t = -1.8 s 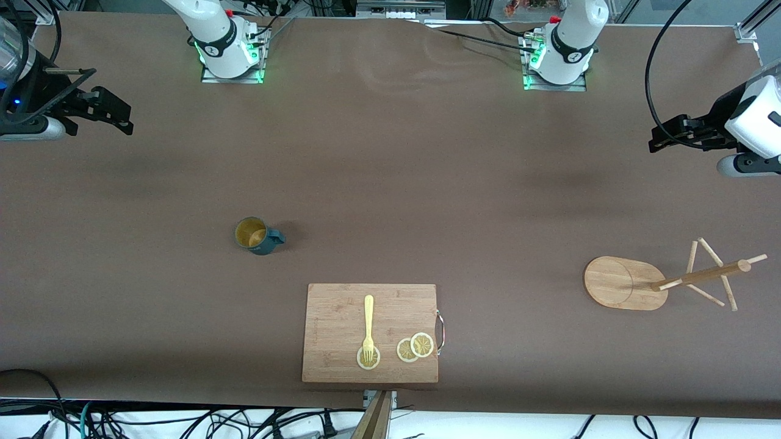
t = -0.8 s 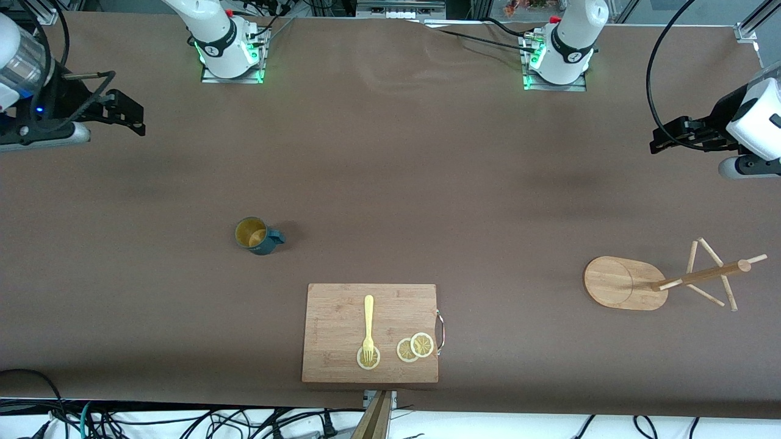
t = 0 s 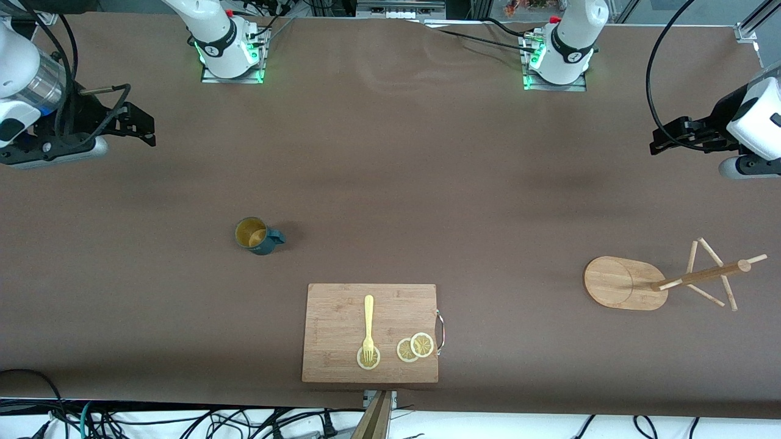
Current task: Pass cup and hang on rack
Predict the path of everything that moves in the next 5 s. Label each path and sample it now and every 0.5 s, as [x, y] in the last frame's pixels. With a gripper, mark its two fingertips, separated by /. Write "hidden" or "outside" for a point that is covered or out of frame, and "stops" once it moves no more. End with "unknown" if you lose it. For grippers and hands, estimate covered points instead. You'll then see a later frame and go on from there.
teal mug with yellow interior: [257, 237] [257, 237] [257, 237] [257, 237] [257, 237] [257, 237] [264, 235] [290, 227] [338, 213] [399, 196] [440, 185]
robot's left gripper: [653, 149]/[702, 147] [653, 149]/[701, 148] [652, 150]/[701, 148] [652, 150]/[700, 148] [652, 150]/[700, 149] [652, 150]/[700, 149] [652, 150]/[700, 149] [652, 150]/[700, 149] [656, 151]/[704, 148] [658, 152]/[706, 149] [673, 158]/[718, 153]
robot's right gripper: [103, 151]/[152, 142] [124, 170]/[169, 162] [173, 211]/[211, 210] [201, 229]/[235, 228] [218, 234]/[250, 234] [230, 235]/[249, 235] [243, 234]/[244, 234] [266, 224]/[268, 224] [325, 202]/[326, 203] [387, 188]/[388, 188] [424, 181]/[426, 181]

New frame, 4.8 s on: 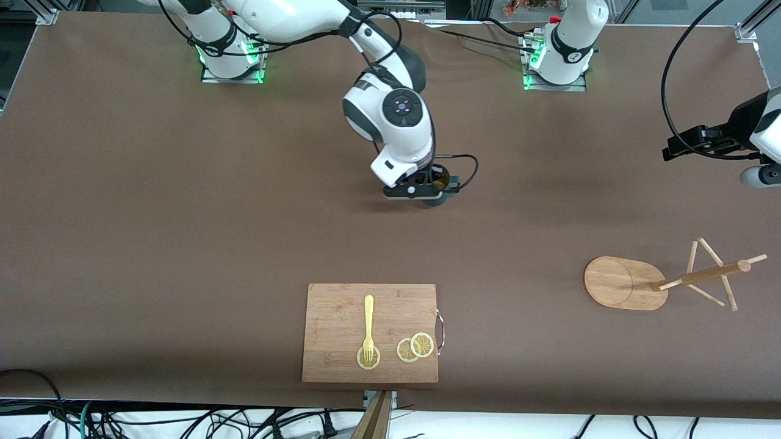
robot's left gripper: [666, 155]/[712, 151] [684, 162]/[728, 155] [679, 165]/[722, 162] [658, 167]/[699, 180] [619, 171]/[652, 197] [566, 183]/[582, 219] [529, 190]/[534, 225] [510, 177]/[511, 209] [497, 170]/[496, 202] [481, 169]/[481, 199] [470, 169]/[471, 198]
robot's right gripper: [417, 184]/[418, 184] [429, 175]/[430, 175] [427, 178]/[429, 179] [425, 178]/[441, 179] [382, 178]/[421, 186] [283, 181]/[326, 189] [136, 161]/[185, 163] [66, 139]/[114, 138] [94, 152]/[140, 152] [105, 151]/[150, 151] [109, 150]/[155, 151]

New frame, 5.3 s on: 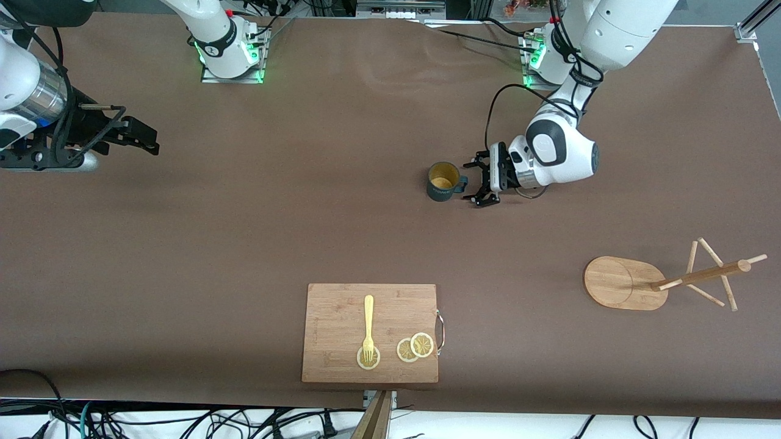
teal mug with yellow interior: [444, 182] [444, 182] [444, 182] [444, 178] [445, 178] [457, 186] [497, 193] [544, 199] [591, 206] [622, 209] [648, 211]
robot's left gripper: [464, 168]/[464, 197] [458, 168]/[459, 197] [457, 171]/[458, 195] [457, 180]/[457, 188] [458, 181]/[458, 188] [464, 184]/[465, 191] [499, 184]/[501, 191] [559, 182]/[561, 188] [590, 178]/[590, 184] [631, 178]/[631, 181] [643, 179]/[642, 182]
robot's right gripper: [110, 150]/[155, 151] [110, 150]/[155, 151] [110, 150]/[156, 151] [110, 150]/[156, 151] [110, 150]/[156, 151] [111, 150]/[156, 151] [111, 150]/[156, 151] [115, 154]/[161, 154] [125, 153]/[171, 153] stops

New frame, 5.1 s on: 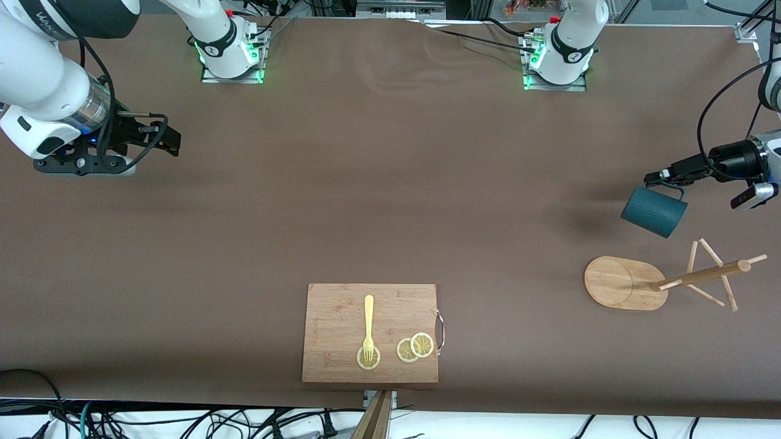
teal mug with yellow interior: [654, 211] [671, 219] [678, 230] [687, 241] [688, 243] [689, 245] [691, 246] [687, 244] [677, 241] [678, 240] [684, 242]
robot's left gripper: [646, 180]/[644, 183] [664, 189]/[660, 191] [668, 199]/[664, 201] [677, 210]/[672, 213] [680, 214]/[675, 216] [682, 217]/[677, 219] [681, 216]/[675, 219] [678, 217]/[667, 222] [677, 218]/[666, 222] [679, 217]/[669, 221] [684, 218]/[676, 220]

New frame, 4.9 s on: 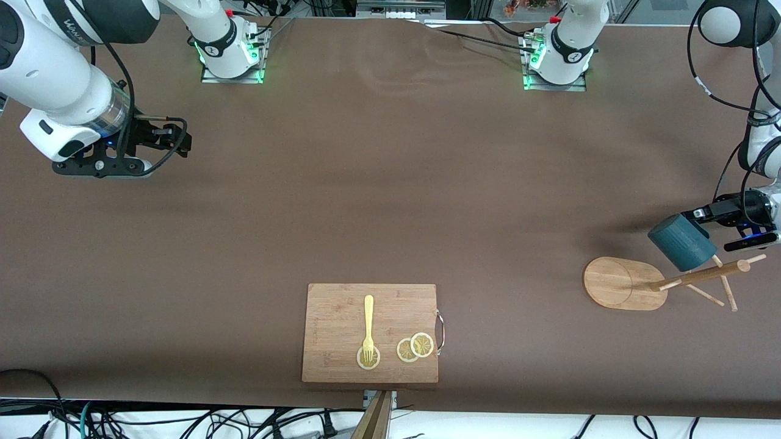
teal mug with yellow interior: [682, 241] [694, 245] [715, 248] [694, 248] stops
robot's left gripper: [681, 217]/[674, 220] [694, 219]/[685, 221] [712, 221]/[702, 224] [712, 221]/[694, 226] [727, 217]/[686, 227] [738, 210]/[697, 222] [728, 203]/[690, 216] [723, 190]/[692, 205] [755, 171]/[737, 188] [744, 161]/[757, 181] [722, 169]/[767, 190]
robot's right gripper: [136, 152]/[183, 153] [136, 152]/[184, 153] [137, 152]/[185, 152] [137, 152]/[185, 152] [137, 152]/[185, 152] [137, 152]/[185, 152] [137, 152]/[185, 152] [137, 152]/[185, 152] [136, 151]/[184, 152] [135, 151]/[182, 152] [112, 133]/[158, 135]

